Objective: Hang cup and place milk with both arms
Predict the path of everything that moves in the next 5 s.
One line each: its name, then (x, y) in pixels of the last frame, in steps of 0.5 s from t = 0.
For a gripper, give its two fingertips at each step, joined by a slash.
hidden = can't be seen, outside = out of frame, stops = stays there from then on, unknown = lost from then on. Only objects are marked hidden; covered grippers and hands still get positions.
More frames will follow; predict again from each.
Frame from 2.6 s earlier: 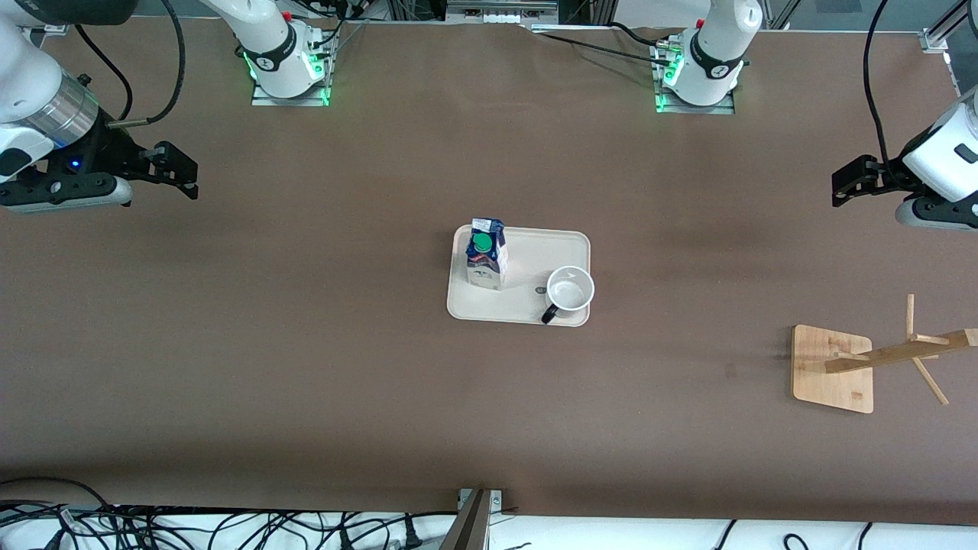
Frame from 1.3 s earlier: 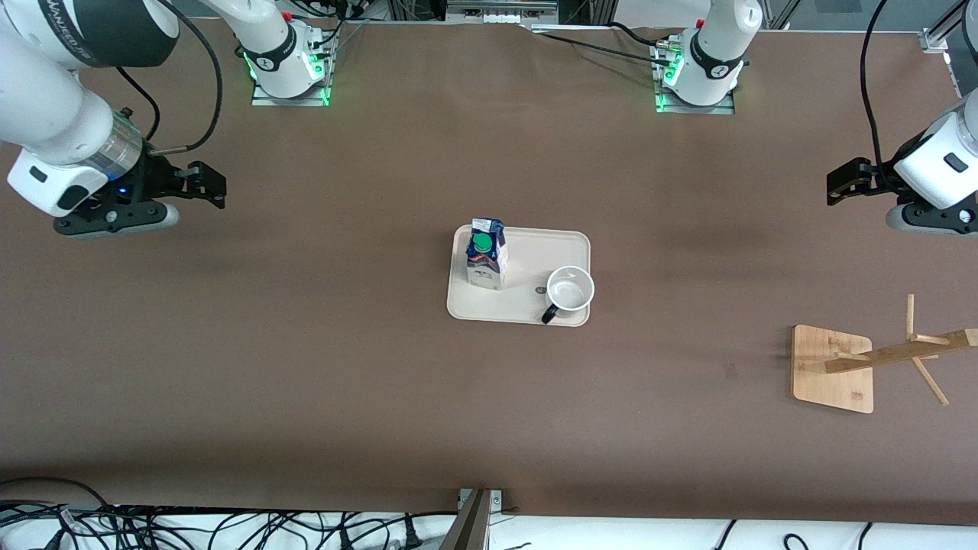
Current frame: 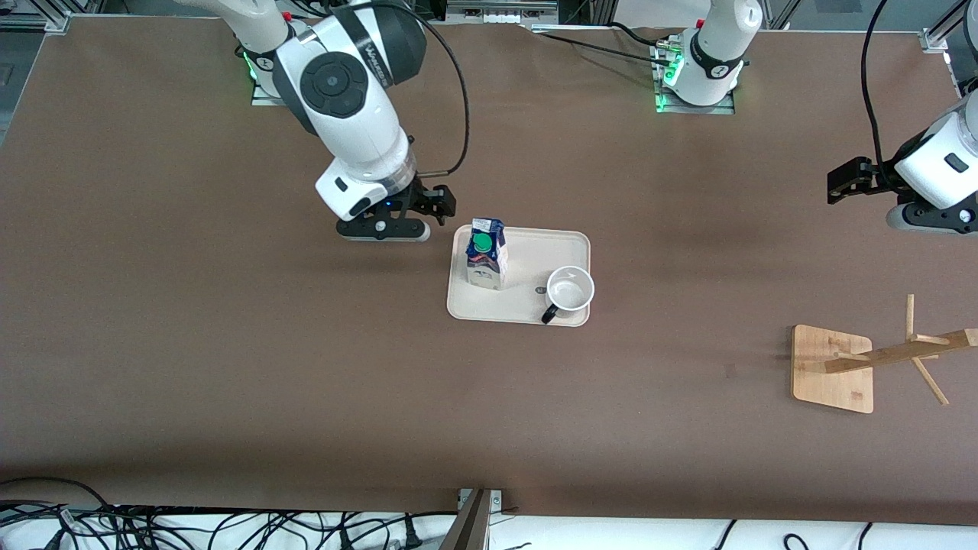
blue and white milk carton: (486, 254) (486, 254) (486, 254) (485, 254) (478, 257) (460, 261) (357, 279) (271, 270) stops
robot's left gripper: (832, 198)/(896, 203) (830, 199)/(894, 205) (826, 201)/(889, 207) (819, 202)/(882, 209) (828, 208)/(889, 213) (809, 212)/(866, 221) (774, 210)/(832, 225) (723, 223)/(780, 240) (660, 230)/(712, 251) (592, 255)/(637, 279) (541, 260)/(578, 285)
robot's right gripper: (390, 221)/(440, 223) (450, 230)/(497, 232) (458, 234)/(503, 236) (457, 236)/(501, 239) (471, 243)/(490, 244) (455, 243)/(472, 243) (334, 271)/(352, 269) (253, 267)/(272, 264) (241, 268)/(279, 262) (188, 262)/(238, 255) (142, 243)/(195, 238)

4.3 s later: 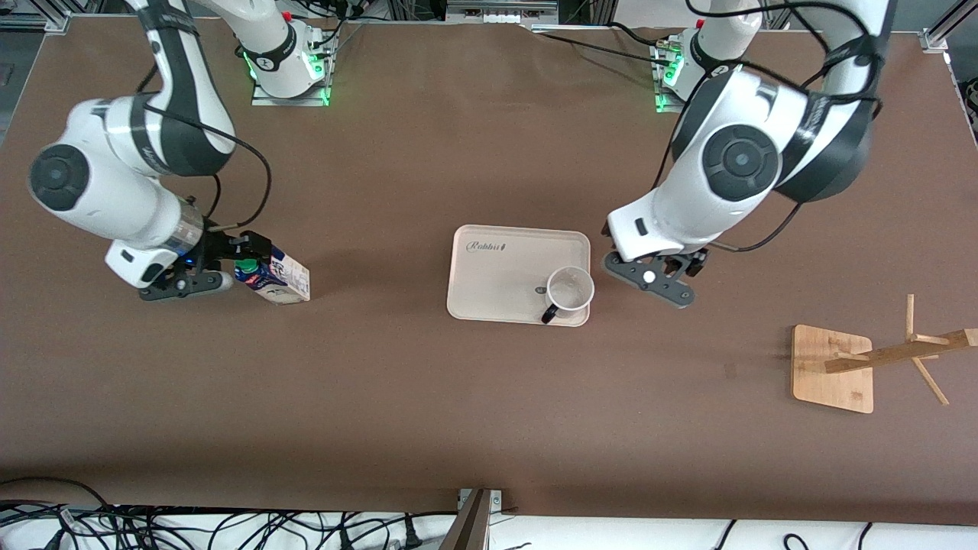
white smiley cup with black handle: (569, 290) (569, 290) (569, 290) (575, 290) (597, 287) (695, 285) (794, 282) (848, 291) (878, 306) (896, 322) (894, 340)
robot's left gripper: (616, 244)/(664, 268) (555, 257)/(595, 282) (546, 263)/(572, 283) (556, 274)/(559, 276) (566, 271)/(569, 272) (688, 248)/(691, 249) (791, 256)/(794, 257) (837, 262)/(840, 263) (863, 292)/(866, 294) (889, 290)/(892, 291) (875, 285)/(908, 298)
robot's right gripper: (217, 267)/(263, 260) (149, 255)/(202, 249) (123, 209)/(178, 202) (99, 179)/(158, 172) (95, 177)/(158, 170) (89, 177)/(152, 170) (77, 178)/(142, 172) (74, 183)/(139, 178) stops

